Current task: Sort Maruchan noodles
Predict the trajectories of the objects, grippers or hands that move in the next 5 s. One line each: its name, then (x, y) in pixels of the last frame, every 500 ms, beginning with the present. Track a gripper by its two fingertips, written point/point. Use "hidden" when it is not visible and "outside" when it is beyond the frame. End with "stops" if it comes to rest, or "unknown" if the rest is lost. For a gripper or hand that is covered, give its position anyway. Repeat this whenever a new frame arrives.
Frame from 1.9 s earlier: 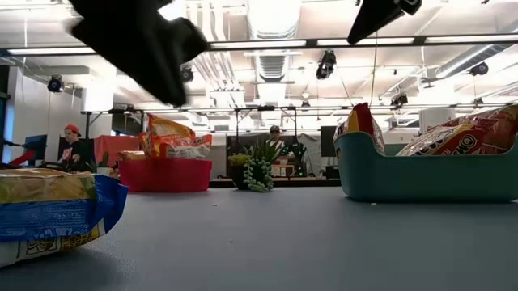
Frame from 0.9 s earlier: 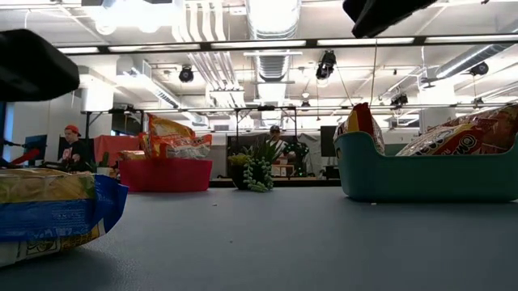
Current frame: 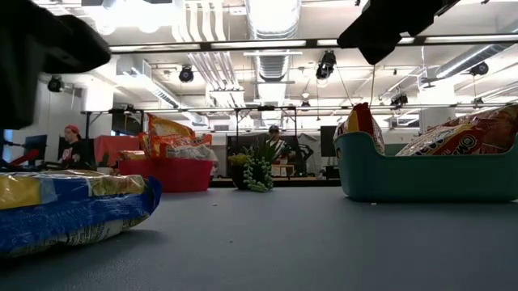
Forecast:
blue and yellow Maruchan noodle packet: (68, 212) (134, 199) (165, 193) (168, 193) (164, 192) (166, 191) (173, 192) stops
robot's left gripper: (21, 122)/(21, 122) (58, 174)/(58, 174) (136, 117)/(136, 117) (132, 155)/(132, 155) (123, 172)/(123, 172) (112, 201)/(112, 201) (131, 156)/(131, 156) (144, 181)/(144, 181) (135, 194)/(135, 194) (137, 196)/(137, 196) (135, 199)/(135, 199)
robot's right gripper: (340, 42)/(340, 42) (339, 43)/(339, 43) (320, 47)/(320, 47) (264, 82)/(264, 82) (220, 114)/(220, 114) (211, 133)/(213, 134) (201, 125)/(218, 139) (198, 124)/(221, 146) (199, 127)/(223, 150) (191, 172)/(219, 189) (181, 163)/(209, 186)

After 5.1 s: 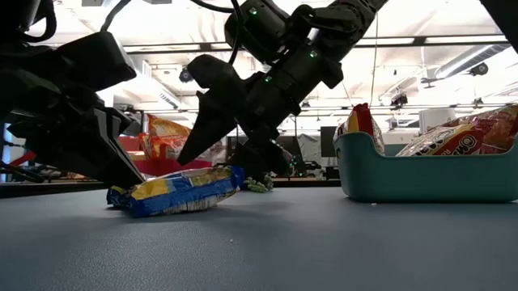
blue and yellow Maruchan noodle packet: (176, 192) (173, 188) (173, 189) (174, 190) (174, 191) (173, 190) (169, 188) (164, 184) (162, 179) (160, 174) (209, 148)
robot's left gripper: (135, 198)/(135, 198) (129, 201)/(129, 201) (120, 215)/(120, 215) (121, 217)/(121, 217) (121, 217)/(121, 217) (123, 216)/(123, 216) (114, 209)/(111, 210) (106, 187)/(99, 189) (120, 122)/(113, 120) (149, 31)/(151, 32) (145, 28)/(147, 29)
robot's right gripper: (181, 163)/(208, 186) (183, 165)/(210, 189) (174, 155)/(201, 181) (159, 175)/(183, 202) (161, 174)/(177, 196) (162, 174)/(176, 194) (164, 174)/(176, 191) (165, 173)/(176, 190) (167, 171)/(178, 187) (170, 166)/(181, 183) (170, 126)/(180, 144)

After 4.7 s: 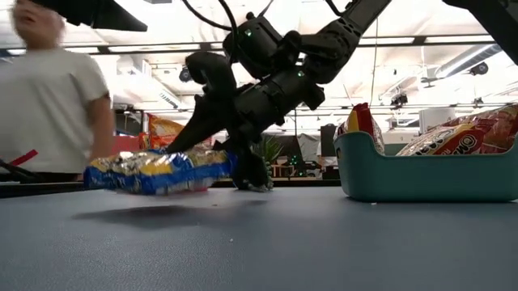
blue and yellow Maruchan noodle packet: (159, 171) (243, 133) (327, 95) (351, 112) (376, 130) (400, 148) stops
robot's left gripper: (144, 26)/(147, 26) (145, 28)/(147, 29) (146, 28)/(148, 29) (146, 28)/(148, 30) (146, 28)/(148, 30) (146, 28)/(148, 30) (146, 28)/(148, 30) (146, 28)/(148, 30) outside outside outside
robot's right gripper: (168, 157)/(179, 174) (190, 105)/(200, 122) (318, 86)/(325, 85) (376, 96)/(375, 90) (391, 126)/(389, 118) (382, 135)/(380, 125) (372, 125)/(372, 116) (357, 102)/(363, 99) (334, 69)/(336, 69) (344, 86)/(345, 85) (344, 88)/(346, 87)

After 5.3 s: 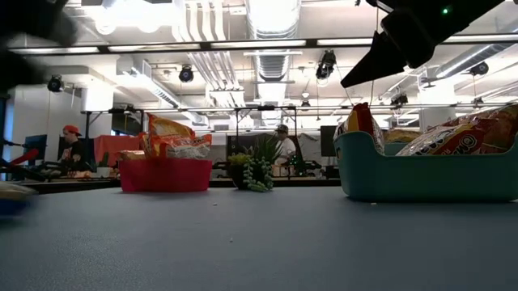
blue and yellow Maruchan noodle packet: (8, 200) (36, 202) (63, 205) (74, 206) (82, 195) (126, 192) (184, 176) (209, 182) (211, 195) (210, 195) (205, 188)
robot's left gripper: outside (44, 104)/(27, 104) (70, 144)/(46, 149) (59, 162)/(33, 155) (44, 188)/(22, 183) (103, 174)/(102, 174) (170, 132)/(170, 132) (210, 83)/(210, 83) (181, 116)/(181, 116) (162, 162)/(162, 162) (145, 195)/(145, 195)
robot's right gripper: (342, 86)/(344, 85) (342, 85)/(343, 85) (342, 85)/(343, 86) (338, 79)/(340, 81) (338, 80)/(340, 82) (337, 79)/(339, 81) (335, 76)/(338, 79) (323, 57)/(326, 64) (275, 36)/(280, 47) (261, 75)/(276, 95) (249, 137)/(274, 155)

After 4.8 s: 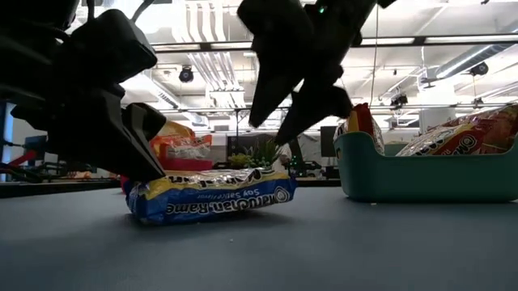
blue and yellow Maruchan noodle packet: (209, 195) (199, 179) (196, 173) (194, 170) (194, 169) (186, 164) (197, 145) (270, 111) (328, 97) (361, 115) (380, 126)
robot's left gripper: (155, 186)/(155, 186) (134, 203)/(134, 203) (132, 209)/(132, 209) (131, 208)/(131, 208) (132, 205)/(132, 205) (134, 193)/(123, 193) (144, 85)/(135, 83) (164, 11)/(162, 11) (173, 11)/(172, 12) stops
robot's right gripper: (255, 124)/(277, 142) (236, 131)/(262, 153) (205, 140)/(235, 169) (186, 146)/(213, 177) (185, 144)/(212, 175) (188, 145)/(202, 161) (195, 122)/(206, 137) (260, 85)/(267, 93) (331, 92)/(339, 94) (364, 113)/(373, 113) (372, 127)/(381, 127)

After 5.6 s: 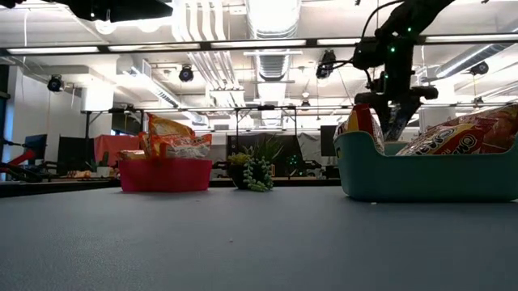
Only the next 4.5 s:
blue and yellow Maruchan noodle packet: (392, 133) (389, 126) (387, 118) (388, 127) hidden hidden hidden hidden hidden hidden
robot's right gripper: (384, 132)/(399, 130) (394, 130)/(407, 127) (383, 116)/(391, 116) (376, 130)/(385, 131) (387, 129)/(405, 129) (393, 121)/(410, 119) (394, 139)/(396, 139) (387, 149)/(387, 149) (383, 150)/(383, 150) (369, 109)/(369, 109)

